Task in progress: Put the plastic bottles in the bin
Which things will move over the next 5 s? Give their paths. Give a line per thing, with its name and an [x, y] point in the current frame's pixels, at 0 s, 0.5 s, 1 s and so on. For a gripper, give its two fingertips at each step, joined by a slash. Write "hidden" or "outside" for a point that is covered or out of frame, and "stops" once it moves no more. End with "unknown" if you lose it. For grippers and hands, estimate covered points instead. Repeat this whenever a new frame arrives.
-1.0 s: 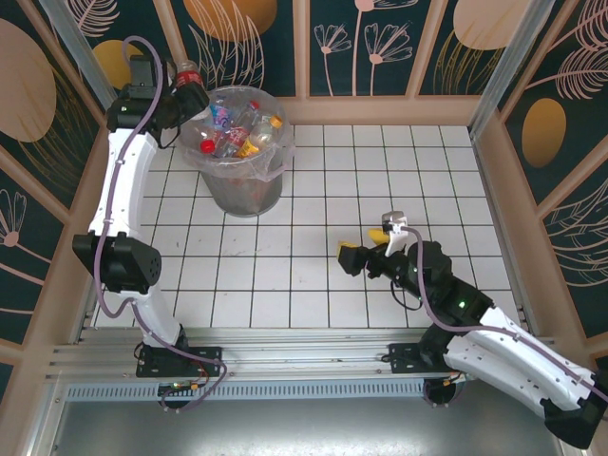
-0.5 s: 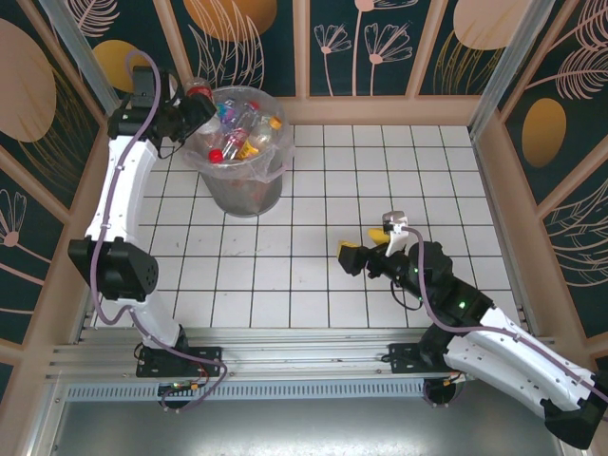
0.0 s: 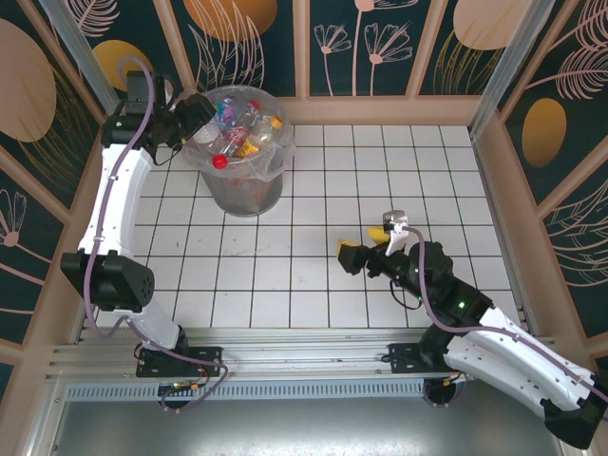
robot's left gripper: [189, 131]/[208, 111] [175, 122]/[196, 107] [185, 122]/[202, 111] [190, 125]/[205, 114] [193, 130]/[215, 115] [178, 123]/[211, 103] [174, 128]/[208, 111] [150, 145]/[190, 138] [163, 204]/[198, 195] [160, 225]/[195, 217] [166, 214]/[201, 210]
robot's right gripper: [340, 241]/[367, 230] [340, 242]/[367, 231] [338, 242]/[365, 232] [337, 242]/[365, 232] [339, 242]/[366, 231] [340, 243]/[367, 232] [340, 243]/[367, 232] [346, 226]/[378, 219] [354, 211]/[390, 204] [395, 205]/[430, 208] [411, 209]/[445, 215]

